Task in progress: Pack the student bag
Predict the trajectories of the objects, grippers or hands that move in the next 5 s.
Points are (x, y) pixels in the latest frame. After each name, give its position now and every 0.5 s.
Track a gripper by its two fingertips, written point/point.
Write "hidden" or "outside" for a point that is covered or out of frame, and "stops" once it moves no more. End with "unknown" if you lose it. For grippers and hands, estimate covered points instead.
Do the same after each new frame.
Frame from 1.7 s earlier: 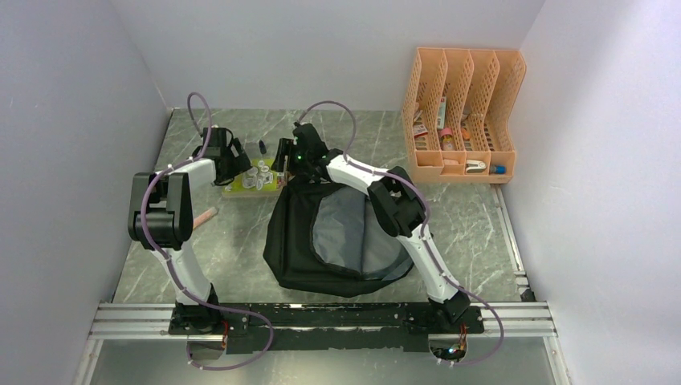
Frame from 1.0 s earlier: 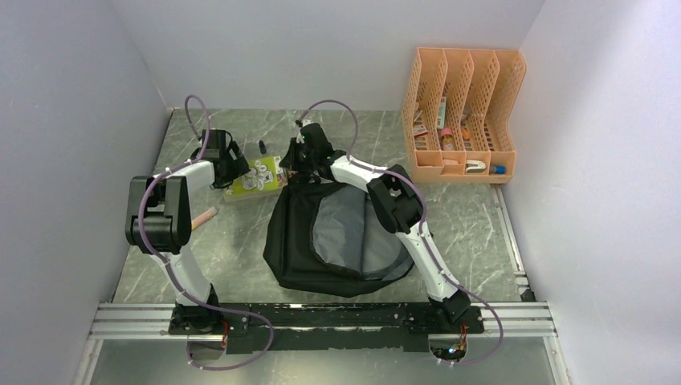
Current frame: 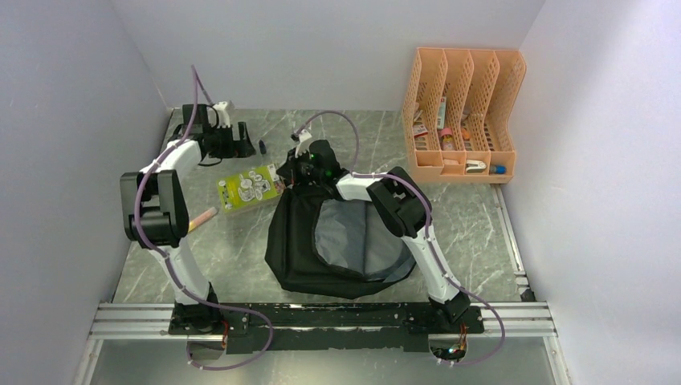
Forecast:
robot's left gripper: (233, 154)/(255, 154) (234, 153)/(256, 157) (236, 156)/(257, 160) (241, 159)/(262, 164) (244, 167)/(264, 172) (245, 171)/(265, 176) (246, 174)/(264, 178) (244, 174)/(264, 177) (239, 180)/(261, 178) (235, 187)/(258, 182) (223, 189)/(249, 182)
robot's right gripper: (277, 172)/(277, 172) (276, 172)/(283, 169) (273, 170)/(284, 169) (273, 179)/(284, 178) (274, 175)/(274, 175) (276, 174)/(277, 173) (279, 175)/(279, 174) (283, 157)/(291, 156) (254, 199)/(262, 198) (250, 203)/(264, 204) (254, 203)/(271, 204)

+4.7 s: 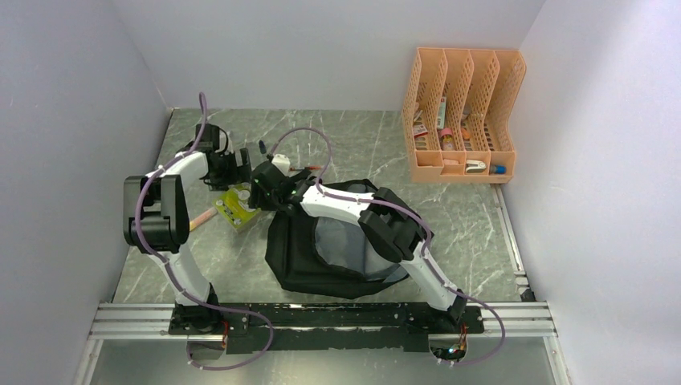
green book: (245, 202) (248, 198) (252, 194) (255, 190) (256, 190) (257, 190) (258, 189) (263, 187) (266, 182) (260, 163) (258, 127)
robot's left gripper: (230, 190)/(255, 184) (222, 190)/(248, 183) (228, 194)/(253, 187) (236, 199)/(261, 192) (237, 199)/(261, 191) (235, 201)/(259, 191) (238, 202)/(260, 190) (250, 201)/(262, 189) (260, 195)/(264, 189) (255, 182)/(259, 179) (247, 139)/(253, 139)
robot's right gripper: (250, 202)/(266, 203) (258, 206)/(276, 208) (260, 194)/(277, 198) (266, 174)/(281, 177) (267, 179)/(281, 180) (277, 180)/(277, 180) (278, 180)/(278, 180) (282, 176)/(283, 176) (282, 175)/(283, 176) (286, 173)/(296, 175) (310, 138)/(321, 137)

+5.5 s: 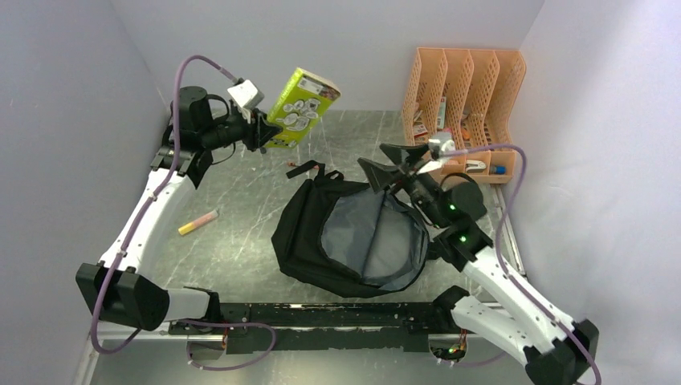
green book: (301, 107) (335, 191) (338, 203) (338, 203) (338, 203) (338, 203) (352, 183) (366, 163) (398, 153) (414, 152) (429, 152)
robot's left gripper: (278, 123)/(283, 129) (307, 184)/(307, 192) (310, 192)/(308, 201) (310, 194)/(309, 202) (312, 196)/(310, 204) (312, 195)/(311, 204) (317, 166)/(317, 204) (304, 130)/(321, 160) (314, 122)/(336, 138) (353, 168)/(377, 185) (363, 209)/(385, 228)
robot's right gripper: (360, 157)/(380, 144) (361, 179)/(380, 150) (357, 208)/(364, 173) (356, 219)/(363, 187) (350, 214)/(355, 193) (347, 212)/(350, 200) (350, 209)/(352, 201) (369, 170)/(376, 168) (397, 154)/(404, 156) (429, 148)/(435, 152) (443, 151)/(449, 155)

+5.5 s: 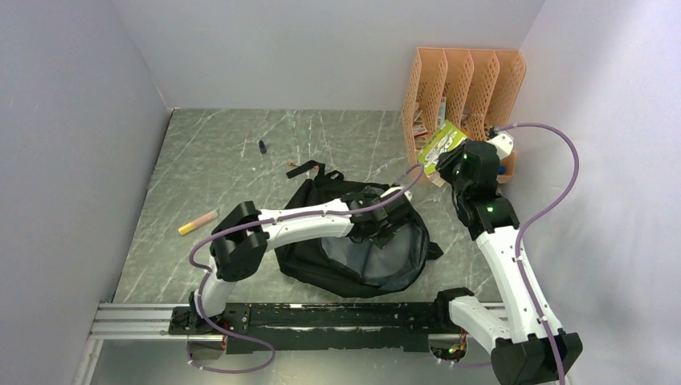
green book: (445, 152) (444, 153) (443, 155) (432, 161) (406, 184) (387, 205) hidden hidden hidden hidden hidden
black backpack with grey lining: (351, 235) (353, 234) (354, 232) (354, 225) stops
robot's left gripper: (357, 216)/(379, 236) (356, 224)/(371, 240) (361, 221)/(361, 221) (350, 197)/(350, 197) (350, 198)/(350, 198) (350, 196)/(351, 196) stops
robot's right gripper: (444, 155)/(450, 160) (444, 156)/(450, 161) (442, 157)/(448, 162) (433, 161)/(439, 166) (410, 186)/(415, 190) (389, 210)/(393, 214) (374, 200)/(377, 205) (336, 209)/(339, 212) (328, 212)/(332, 215) (336, 210)/(351, 218) (359, 201)/(380, 209)

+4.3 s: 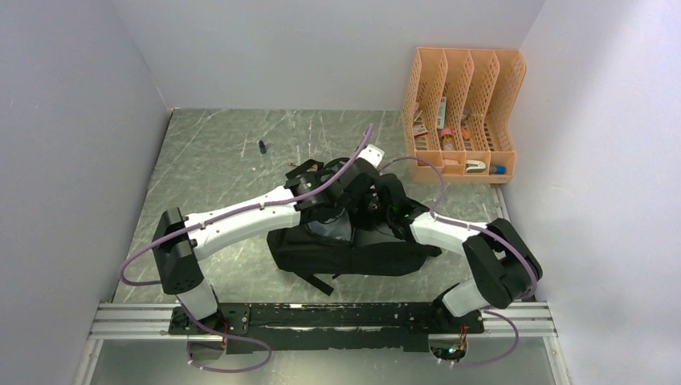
robot's left gripper: (350, 190)/(350, 190) (350, 192)/(350, 192) (351, 190)/(369, 202) (312, 168)/(337, 174) (261, 188)/(287, 187) (266, 206)/(291, 204) (274, 207)/(297, 206) (274, 209)/(296, 208) (277, 207)/(298, 206) stops
robot's right gripper: (331, 213)/(343, 220) (345, 203)/(364, 211) (386, 182)/(407, 192) (374, 178)/(396, 185) (324, 195)/(349, 193) (313, 219)/(339, 210) (327, 219)/(351, 209) (353, 218)/(378, 212) (385, 216)/(412, 215) (405, 217)/(420, 218) (390, 207)/(408, 210)

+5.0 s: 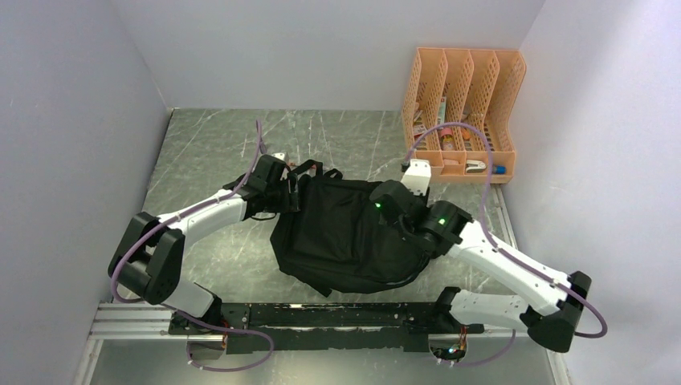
black backpack with grey lining: (351, 233) (346, 229) (331, 222) (320, 218) stops
robot's left gripper: (281, 207)/(299, 206) (291, 203)/(292, 203) (273, 185)/(274, 185) (260, 167)/(274, 168) (283, 171)/(297, 173) (283, 190)/(296, 192) (283, 194)/(295, 196) (284, 196)/(295, 197) (288, 197)/(298, 199) stops
robot's right gripper: (389, 208)/(407, 210) (384, 206)/(403, 209) (387, 209)/(406, 211) (385, 223)/(405, 224) (393, 233)/(409, 234) (394, 220)/(408, 222) (401, 207)/(402, 208) (403, 199)/(404, 200) (403, 196)/(413, 199) (396, 198)/(409, 201) (393, 201)/(409, 203)

